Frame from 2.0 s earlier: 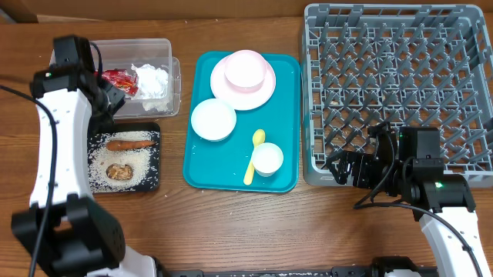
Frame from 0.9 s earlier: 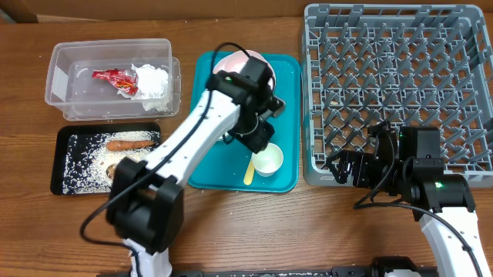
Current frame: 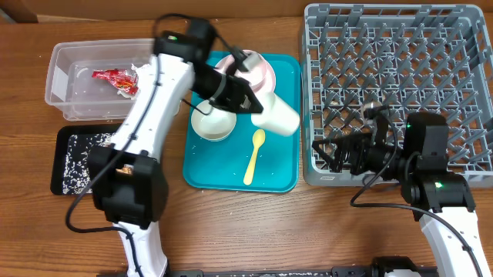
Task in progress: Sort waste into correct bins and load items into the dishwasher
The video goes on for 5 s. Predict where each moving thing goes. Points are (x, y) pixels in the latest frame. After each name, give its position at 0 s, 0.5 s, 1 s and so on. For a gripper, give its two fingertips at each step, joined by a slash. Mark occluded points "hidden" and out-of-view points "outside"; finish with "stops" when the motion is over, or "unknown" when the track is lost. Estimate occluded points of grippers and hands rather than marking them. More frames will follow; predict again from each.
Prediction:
white cup: (275, 114) (284, 88) (299, 96) (311, 94) (323, 91) (336, 94) (355, 117) (365, 136) (361, 146) (358, 156) hidden
robot's left gripper: (262, 106)/(262, 106) (273, 88)/(273, 88) (286, 96)/(286, 96) (287, 99)/(287, 99) (285, 103)/(288, 99) (272, 96)/(283, 99) (238, 90)/(258, 97) (218, 90)/(240, 98) (216, 90)/(239, 98) (209, 87)/(234, 88) (157, 56)/(192, 49)
robot's right gripper: (313, 143)/(336, 134) (315, 118)/(333, 97) (301, 124)/(315, 95) (299, 114)/(308, 94) (301, 112)/(309, 95) (343, 100)/(352, 98) (369, 112)/(391, 119) (358, 140)/(381, 147) (347, 142)/(380, 152) (309, 103)/(341, 108) (234, 109)/(258, 108)

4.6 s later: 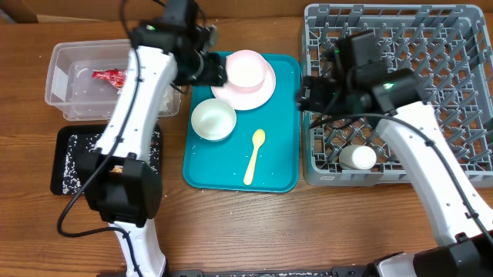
white bowl: (213, 119) (213, 119) (213, 119) (213, 119) (215, 127) (235, 99) (330, 45) (397, 6) (380, 11) (363, 20) (350, 32)
robot's left gripper: (198, 78)/(224, 77) (151, 59)/(188, 50) stops
robot's right gripper: (291, 98)/(321, 100) (229, 117)/(248, 117) (230, 128)/(241, 128) (232, 128)/(239, 128) (237, 131)/(237, 131) (263, 100)/(263, 100) (394, 49)/(394, 49) (408, 22)/(408, 22) (383, 24)/(383, 24) (380, 32)/(381, 32) (350, 39)/(367, 38)

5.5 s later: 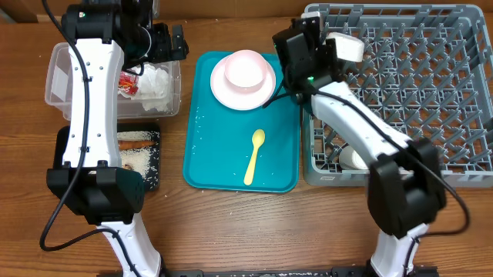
pink bowl: (246, 70) (246, 70) (244, 73) (243, 76) (257, 62) (314, 57) (394, 64) (380, 75) (367, 85) (351, 96) hidden
robot's right gripper: (313, 48)/(333, 45) (264, 62)/(277, 65) (256, 76)/(266, 80) (258, 83)/(262, 85) (266, 81)/(266, 81) (402, 43)/(402, 43) (404, 69)/(405, 69) (390, 78)/(390, 78) (373, 81)/(378, 79) (341, 88)/(370, 77) (266, 49)/(297, 48)

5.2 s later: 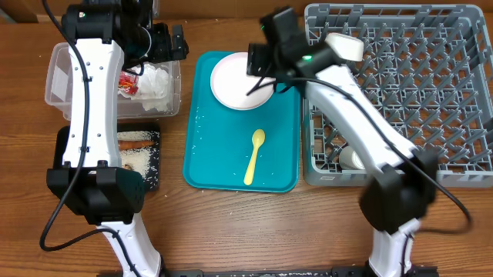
pink plate: (243, 81) (242, 82) (241, 86) (236, 102) (262, 77) (333, 24) (413, 19) (416, 35) (400, 57) (393, 68) (393, 68)
robot's right gripper: (252, 61)/(278, 62) (258, 100)/(275, 103) (267, 104)/(270, 105) (270, 112)/(270, 112) (299, 83)/(299, 83) (388, 32)/(388, 32) (432, 48)/(432, 48) (439, 59)/(439, 59) (411, 64)/(437, 69) (328, 52)/(362, 56) (264, 125)/(286, 130)

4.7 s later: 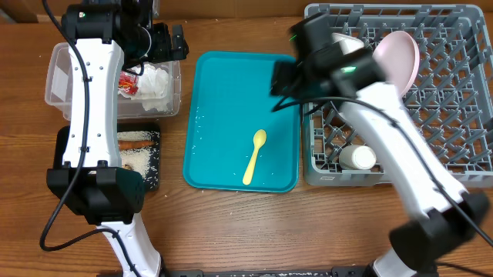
yellow spoon: (254, 156) (254, 156) (254, 157) (250, 156) (238, 153) (236, 157) (236, 157) (236, 157) (236, 157) hidden (232, 169)
robot's right gripper: (273, 86)/(299, 89) (260, 132)/(279, 137) (257, 139)/(274, 146) (247, 140)/(260, 145) (252, 146)/(252, 146) (245, 143)/(258, 143) (224, 170)/(243, 160) (224, 166)/(238, 145) (217, 165)/(228, 147) (217, 164)/(223, 153) (222, 165)/(224, 161)

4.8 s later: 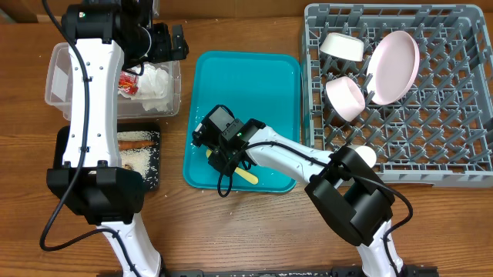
yellow spoon: (231, 166) (234, 172) (270, 115) (374, 84) (393, 106) (385, 125) stops
robot's right gripper: (219, 164)/(223, 157) (226, 166)/(227, 166) (250, 105)/(251, 104) (403, 74)/(403, 75) (419, 110)/(419, 111) (413, 96)/(444, 123) (445, 100)/outside (461, 150)/outside (384, 148)/(425, 154) (369, 152)/(407, 156) (369, 152)/(407, 156)

